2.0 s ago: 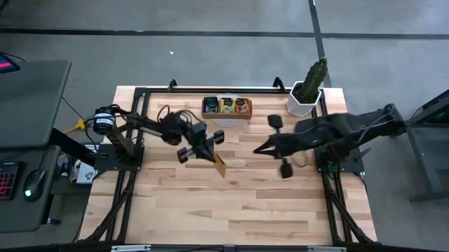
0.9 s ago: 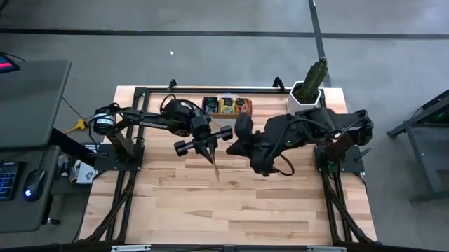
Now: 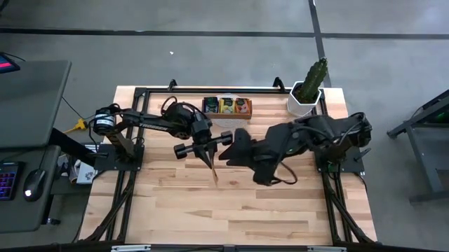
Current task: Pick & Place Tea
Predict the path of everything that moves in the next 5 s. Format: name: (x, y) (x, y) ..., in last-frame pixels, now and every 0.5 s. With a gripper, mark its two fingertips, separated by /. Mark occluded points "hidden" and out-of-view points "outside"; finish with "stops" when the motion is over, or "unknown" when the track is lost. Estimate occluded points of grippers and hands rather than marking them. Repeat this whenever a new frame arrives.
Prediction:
orange tea bag: (214, 174) (215, 175) (214, 175) (213, 175) (213, 175) (213, 175) (215, 175) (214, 175) (212, 174) (211, 171) (219, 157)
robot's left gripper: (212, 168)/(212, 168) (212, 170)/(212, 170) (213, 170)/(213, 170) (215, 171)/(215, 171) (215, 171)/(215, 171) (215, 171)/(215, 171) (215, 171)/(215, 171) (216, 171)/(216, 171) (217, 171)/(217, 171) (232, 167)/(231, 168) (243, 145)/(234, 151)
robot's right gripper: (227, 165)/(220, 159) (220, 171)/(213, 167) (218, 177)/(212, 175) (214, 177)/(212, 176) (213, 175)/(213, 175) (213, 175)/(212, 174) (218, 179)/(212, 174) (217, 179)/(211, 175) (213, 174)/(213, 174) (213, 173)/(213, 173) (218, 165)/(218, 165)

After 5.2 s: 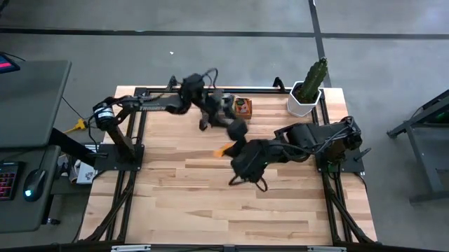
orange tea bag: (224, 150) (229, 151) hidden (241, 104) stops
robot's left gripper: (240, 123)/(234, 130) (225, 77)/(222, 84) (208, 61)/(206, 68) (198, 78)/(196, 87) (187, 97)/(185, 106) (177, 98)/(174, 108) (172, 101)/(169, 111) (163, 107)/(160, 118) (164, 116)/(161, 126) (167, 121)/(166, 130) (168, 122)/(167, 131)
robot's right gripper: (224, 152)/(224, 152) (240, 130)/(240, 130) (245, 111)/(245, 111) (244, 104)/(244, 104) (240, 101)/(240, 101) (242, 104)/(242, 104) (242, 107)/(242, 107) (243, 107)/(243, 106) (240, 111)/(243, 104) (243, 105)/(246, 96) (240, 111)/(244, 100)

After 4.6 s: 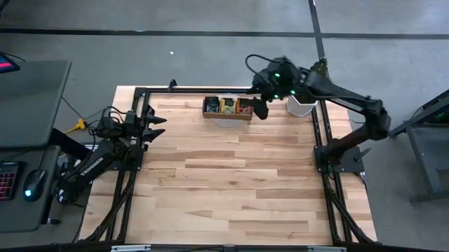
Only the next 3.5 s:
robot's left gripper: (168, 121)/(166, 130) (169, 124)/(167, 134) (175, 136)/(174, 146) (177, 136)/(177, 145) (178, 134)/(178, 142) (179, 139)/(179, 148) stops
robot's right gripper: (243, 103)/(245, 94) (235, 114)/(239, 104) (256, 124)/(259, 115) (284, 127)/(284, 118) (283, 134)/(283, 125) (277, 146)/(277, 137) stops

